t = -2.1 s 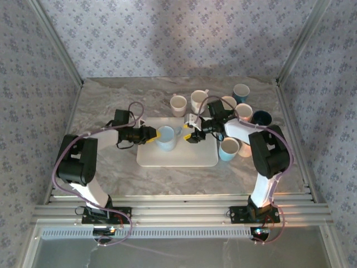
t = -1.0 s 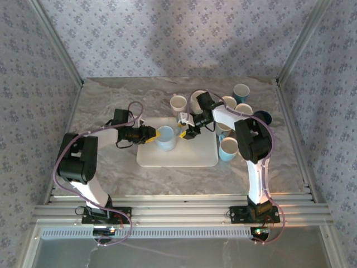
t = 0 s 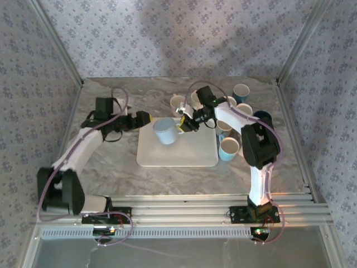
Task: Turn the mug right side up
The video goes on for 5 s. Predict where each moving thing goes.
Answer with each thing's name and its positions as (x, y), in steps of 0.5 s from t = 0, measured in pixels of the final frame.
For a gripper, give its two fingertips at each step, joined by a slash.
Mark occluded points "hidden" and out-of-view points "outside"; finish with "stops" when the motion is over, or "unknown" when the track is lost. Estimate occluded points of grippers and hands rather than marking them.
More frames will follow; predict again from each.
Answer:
light blue mug: (166, 131) (167, 107) (169, 96) (167, 96) (164, 99) (161, 102) (161, 108) (162, 114) (153, 113) (150, 107) (153, 102)
robot's left gripper: (141, 124)/(151, 119) (139, 115)/(152, 127) (143, 99)/(153, 111) (142, 93)/(155, 105) (145, 91)/(154, 100) (150, 94)/(154, 99) (151, 100)/(153, 101) (152, 106)/(153, 108) (142, 111)/(143, 111) (136, 112)/(137, 111) (140, 103)/(142, 103)
robot's right gripper: (178, 128)/(179, 126) (177, 110)/(179, 111) (181, 99)/(182, 101) (178, 102)/(178, 105) (175, 105)/(176, 107) (172, 108)/(172, 111) (172, 112)/(172, 114) (181, 97)/(180, 114) (210, 105)/(219, 116) (204, 133)/(222, 124) (203, 133)/(221, 123)

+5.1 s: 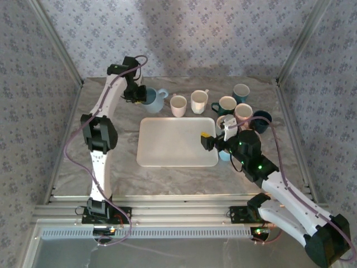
robot's left gripper: (141, 102)/(143, 102) (143, 107)/(145, 107) (143, 108)/(145, 108) (143, 107)/(144, 106) (140, 106)/(148, 104) (134, 97)/(151, 94) (120, 87)/(139, 85) (105, 104)/(125, 102) (95, 128)/(115, 124) (93, 125)/(113, 121) (95, 123)/(115, 120)
robot's right gripper: (202, 133)/(221, 123) (201, 132)/(219, 122) (201, 132)/(219, 122) (200, 132)/(218, 122) (199, 132)/(217, 123) (200, 129)/(218, 121) (202, 124)/(221, 118) (220, 112)/(239, 111) (243, 123)/(264, 126) stops

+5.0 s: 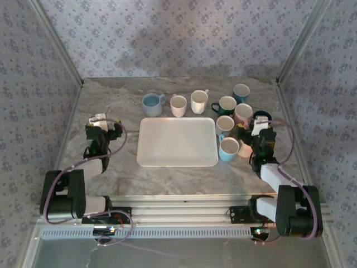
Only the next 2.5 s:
robot's left gripper: (95, 123)/(115, 120) (97, 127)/(116, 124) (103, 131)/(122, 130) stops
robot's right gripper: (241, 124)/(261, 125) (240, 125)/(260, 125) (240, 121)/(260, 121) (240, 119)/(260, 119) stops

